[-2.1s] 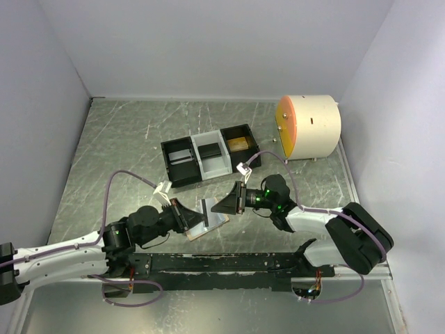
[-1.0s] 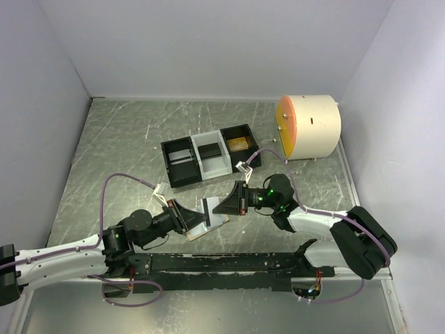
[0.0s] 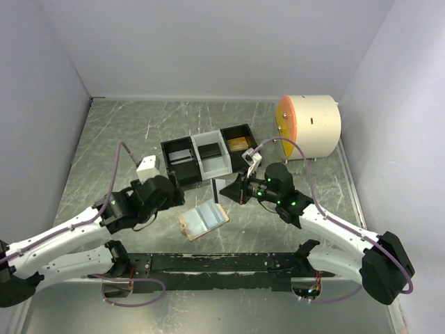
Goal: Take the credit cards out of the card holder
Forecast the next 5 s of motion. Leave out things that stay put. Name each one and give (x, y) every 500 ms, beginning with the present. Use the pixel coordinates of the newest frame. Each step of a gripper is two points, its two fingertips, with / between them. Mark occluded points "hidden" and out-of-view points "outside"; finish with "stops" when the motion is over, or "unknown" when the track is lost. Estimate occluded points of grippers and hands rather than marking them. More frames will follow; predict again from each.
silver card with black stripe: (219, 191) (207, 190) (202, 180) hidden hidden hidden hidden hidden hidden (178, 156) (178, 156)
robot's left gripper: (159, 197)/(182, 192) (124, 177)/(148, 169) (120, 175)/(145, 170) (110, 175)/(135, 167) (98, 176)/(123, 165) (93, 178)/(118, 165) (95, 178)/(119, 165) (95, 178)/(119, 165) (96, 178)/(121, 166) stops
robot's right gripper: (220, 192)/(221, 191) (207, 191)/(208, 190) (195, 173)/(195, 172) (180, 160)/(180, 159) (177, 153)/(177, 151) (179, 154)/(179, 153) (179, 153)/(179, 152) (177, 158)/(179, 150) (176, 163)/(180, 149) (179, 147)/(190, 132) (216, 162)/(234, 156)

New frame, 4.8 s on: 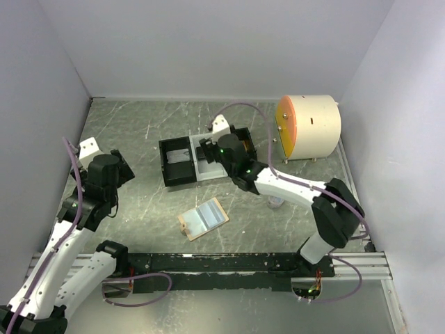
robot's left gripper: (98, 178)/(123, 166) (104, 178)/(129, 167) (147, 200)/(166, 191) (168, 223)/(187, 215) (175, 229)/(190, 222) (177, 236)/(192, 229) (182, 233)/(191, 227) (183, 232)/(189, 229) (182, 231)/(187, 229) stops
robot's right gripper: (207, 146)/(224, 138) (216, 185)/(233, 178) (209, 200)/(224, 196) (210, 207)/(221, 204) (209, 216)/(217, 215) (208, 212)/(226, 209) (208, 213)/(225, 211) (212, 217)/(223, 216) (213, 213)/(222, 212) (214, 212)/(222, 210) (212, 215)/(218, 213)

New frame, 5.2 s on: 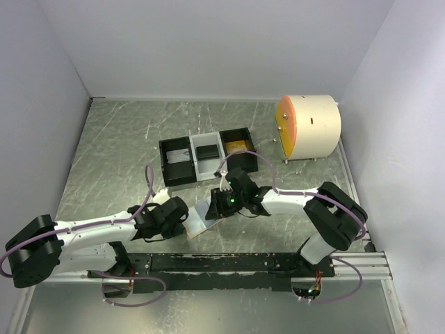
robot's left gripper: (182, 231)/(185, 230) (181, 231)/(183, 230) (174, 231)/(179, 229) (177, 226)/(187, 223) (192, 220)/(206, 215) (190, 222)/(203, 216) (188, 223)/(199, 216) (192, 220)/(203, 215) (194, 218)/(204, 214) (194, 221)/(202, 217) (197, 221)/(199, 220)
robot's right gripper: (206, 218)/(211, 217) (200, 217)/(206, 215) (192, 224)/(198, 221) (203, 202)/(211, 199) (211, 204)/(218, 203) (209, 212)/(216, 211) (212, 219)/(217, 219) (212, 211)/(217, 211) (210, 216)/(213, 217) stops

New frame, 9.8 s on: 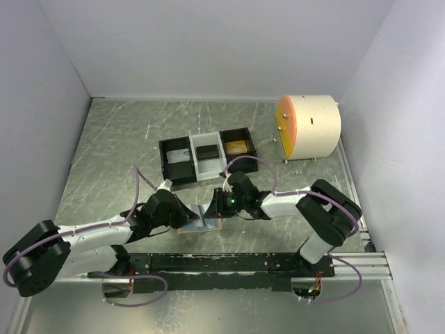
silver card with black stripe: (198, 216) (194, 214) (195, 210) (200, 207) (202, 207) (201, 208) (202, 208) (203, 207) (208, 199) (207, 186) (191, 174)
robot's left gripper: (198, 217)/(198, 217) (190, 214)/(190, 214) (194, 212)/(194, 212) (199, 209)/(199, 209) (200, 211)/(200, 211) (199, 211)/(199, 211) (200, 211)/(200, 211) (197, 210)/(199, 211) (171, 203)/(189, 200) (139, 185)/(163, 180) (114, 178)/(138, 170)
robot's right gripper: (205, 216)/(208, 217) (202, 213)/(211, 212) (211, 209)/(219, 207) (205, 212)/(209, 209) (203, 208)/(204, 206) (203, 207)/(203, 206) (202, 207)/(203, 207) (203, 208)/(204, 207) (209, 198)/(209, 198) (209, 185)/(210, 184) (191, 172)/(192, 172)

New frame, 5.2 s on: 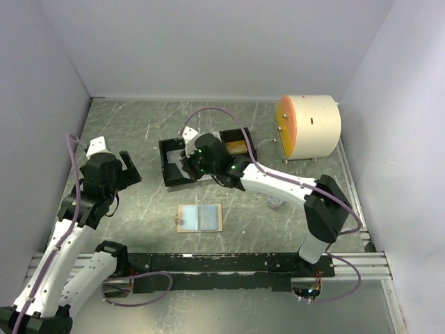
silver card with black stripe: (183, 168) hidden hidden hidden hidden hidden hidden (174, 156) stops
robot's left gripper: (111, 179)/(135, 170) (106, 179)/(130, 169) (100, 182)/(124, 169) (100, 182)/(124, 170) (99, 182)/(123, 169) (100, 182)/(124, 170) (101, 182)/(125, 170) (105, 180)/(128, 170) (125, 175)/(148, 170) (159, 185)/(179, 186) (185, 219)/(202, 221)
robot's right gripper: (183, 169)/(184, 168) (175, 156)/(176, 155) (175, 154)/(176, 153) (176, 154)/(176, 153) (176, 155)/(177, 152) (175, 162)/(177, 154) (168, 155)/(174, 145) (197, 149)/(211, 142) (213, 189)/(223, 186) (214, 207)/(220, 206) (214, 211)/(220, 212)

